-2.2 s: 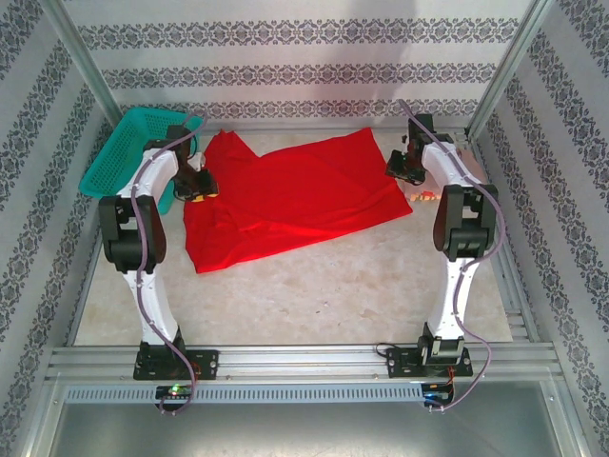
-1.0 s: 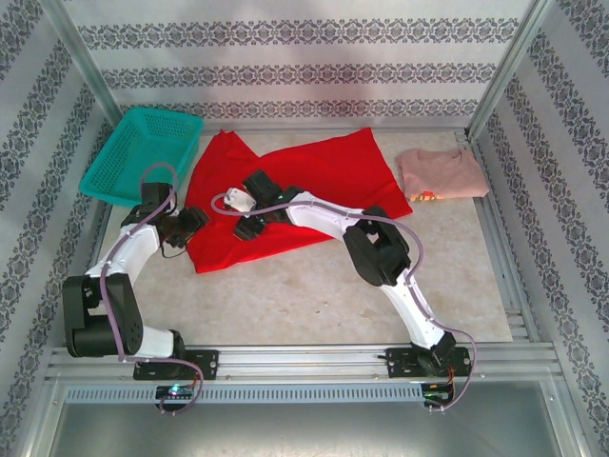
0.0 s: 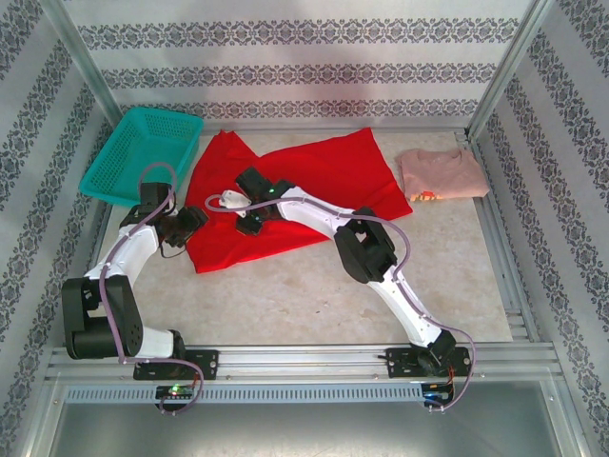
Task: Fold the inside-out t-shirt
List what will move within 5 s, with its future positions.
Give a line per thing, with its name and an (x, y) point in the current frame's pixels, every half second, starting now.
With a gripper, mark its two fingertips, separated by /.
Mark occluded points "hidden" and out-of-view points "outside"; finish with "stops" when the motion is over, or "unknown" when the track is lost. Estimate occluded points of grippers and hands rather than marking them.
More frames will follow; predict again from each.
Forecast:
red t-shirt: (290, 197) (290, 197) (290, 197) (290, 197) (295, 206) (294, 221) stops
robot's left gripper: (191, 232)/(204, 221) (193, 234)/(205, 222) (202, 240)/(214, 228) (227, 241)/(241, 230) (224, 253)/(239, 243) (214, 268)/(230, 258) (216, 247)/(232, 237) (215, 253)/(232, 244) (214, 253)/(231, 244) (215, 245)/(232, 236) (216, 237)/(232, 228)
robot's right gripper: (241, 228)/(243, 225) (251, 208)/(251, 208) (270, 183)/(282, 180) (378, 196)/(392, 199) (385, 222)/(398, 225) (398, 251)/(413, 256) (387, 230)/(395, 234) (390, 219)/(390, 219) (390, 228)/(400, 232) (395, 227)/(396, 227) (394, 227)/(407, 231)

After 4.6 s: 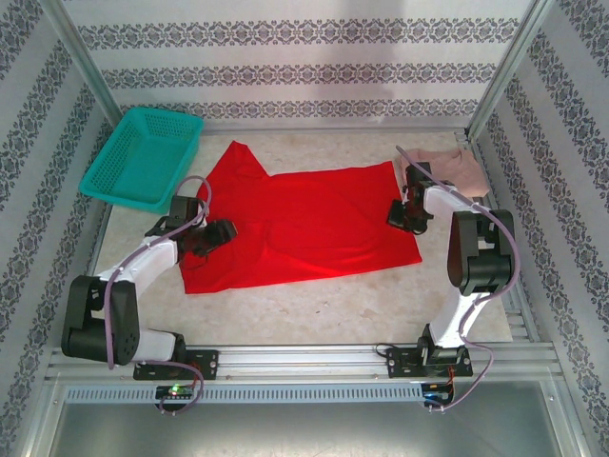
red t-shirt: (293, 225) (293, 225) (296, 232) (298, 240) (299, 242) (298, 245) stops
robot's left gripper: (217, 243)/(233, 233) (215, 233)/(232, 225) (222, 257)/(238, 247) (218, 264)/(236, 254) (225, 193)/(242, 185) (210, 212)/(227, 203) (203, 209)/(220, 200) (215, 183)/(229, 177) (220, 167)/(235, 161) (229, 163)/(237, 161) (233, 160)/(233, 160)
robot's right gripper: (396, 226)/(397, 226) (395, 232)/(408, 236) (401, 254)/(409, 256) (401, 245)/(414, 249) (377, 200)/(392, 203) (370, 214)/(383, 216) (362, 218)/(376, 220) (361, 210)/(375, 212) (361, 210)/(375, 212) (362, 210)/(377, 211) (372, 204)/(387, 205)

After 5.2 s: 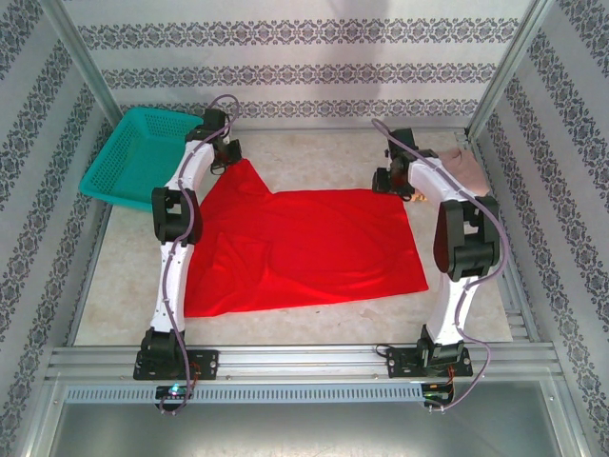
red t-shirt: (296, 248) (296, 248) (296, 248) (296, 248) (296, 245) (296, 249) (297, 259) (297, 262) stops
robot's left gripper: (233, 160)/(233, 160) (233, 160)/(233, 160) (233, 161)/(233, 161) (233, 159)/(233, 159) (226, 146)/(227, 145) (215, 170)/(216, 170) (205, 208)/(206, 208) (206, 221)/(206, 221) (206, 224)/(206, 224) (209, 249)/(209, 249) (210, 264)/(210, 264)
robot's right gripper: (379, 189)/(395, 191) (385, 183)/(400, 185) (388, 186)/(401, 188) (396, 188)/(396, 188) (396, 178)/(397, 178) (402, 195)/(402, 195) (408, 220)/(409, 220) (410, 230)/(411, 230) (412, 231)/(413, 231) (413, 238)/(414, 238) (396, 230)/(412, 231)

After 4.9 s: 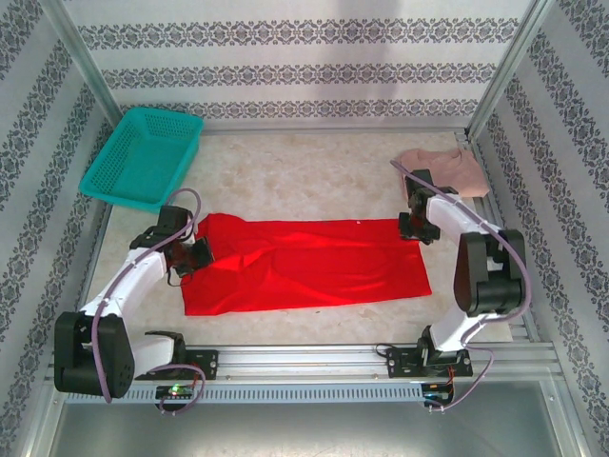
robot's left gripper: (209, 260)/(209, 260) (212, 268)/(212, 268) (199, 273)/(211, 266) (200, 266)/(215, 257) (208, 269)/(211, 267) (205, 264)/(205, 264) (191, 273)/(206, 264) (188, 259)/(213, 244) (185, 254)/(213, 239) (184, 256)/(213, 243) (192, 261)/(219, 247)
robot's right gripper: (408, 237)/(420, 238) (335, 235)/(348, 234) (315, 238)/(330, 234) (238, 267)/(256, 257) (247, 260)/(253, 257) (264, 264)/(265, 263) (266, 275)/(279, 271) (252, 267)/(261, 264) (260, 262)/(272, 258) (271, 259)/(282, 256) (270, 259)/(281, 256)

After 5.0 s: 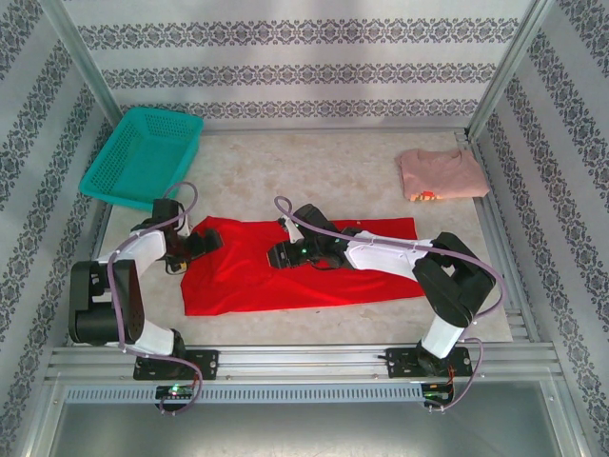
red t-shirt: (300, 264) (302, 264) (306, 264) (301, 262) (288, 260) (282, 255) (275, 250) stops
robot's left gripper: (192, 261)/(219, 247) (201, 261)/(227, 248) (223, 265)/(237, 260) (227, 259)/(229, 258) (208, 252)/(209, 252) (170, 223)/(171, 223) (208, 204)/(209, 205) (267, 218)/(268, 219) (283, 232)/(289, 237) (268, 228)/(295, 236) (243, 257)/(270, 253)
robot's right gripper: (270, 259)/(281, 256) (270, 259)/(281, 256) (270, 261)/(282, 258) (271, 261)/(282, 259) (289, 247)/(301, 245) (334, 231)/(347, 231) (354, 230)/(368, 232) (373, 228)/(387, 232) (377, 231)/(391, 234) (346, 242)/(363, 243) (288, 224)/(310, 221)

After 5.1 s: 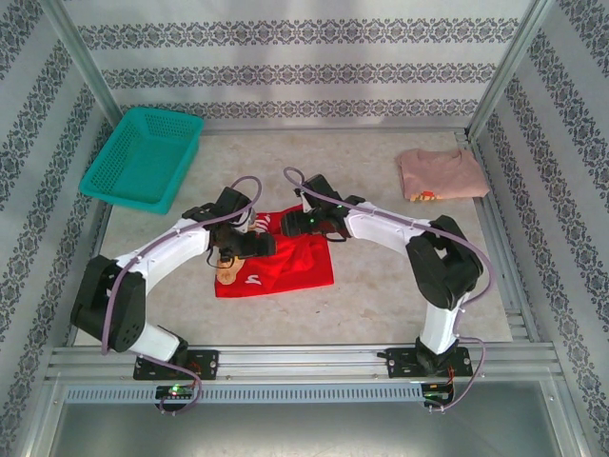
red t-shirt: (274, 253) (274, 252) (275, 251) (278, 251) (280, 251) (282, 254) (284, 259) (286, 264) stops
robot's left gripper: (243, 256)/(271, 253) (259, 249)/(274, 247) (294, 261)/(296, 262) (324, 263)/(337, 269) (269, 217)/(292, 221) (233, 234)/(254, 229) (244, 279)/(266, 276) (250, 224)/(269, 220) (268, 211)/(277, 211) (279, 202)/(279, 202) (276, 190)/(285, 190)
robot's right gripper: (287, 227)/(310, 224) (304, 219)/(314, 218) (307, 210)/(311, 210) (306, 201)/(317, 203) (336, 215)/(352, 219) (309, 252)/(322, 252) (321, 224)/(333, 225) (310, 231)/(324, 229) (294, 269)/(306, 269) (297, 274)/(307, 273) (297, 274)/(309, 273)

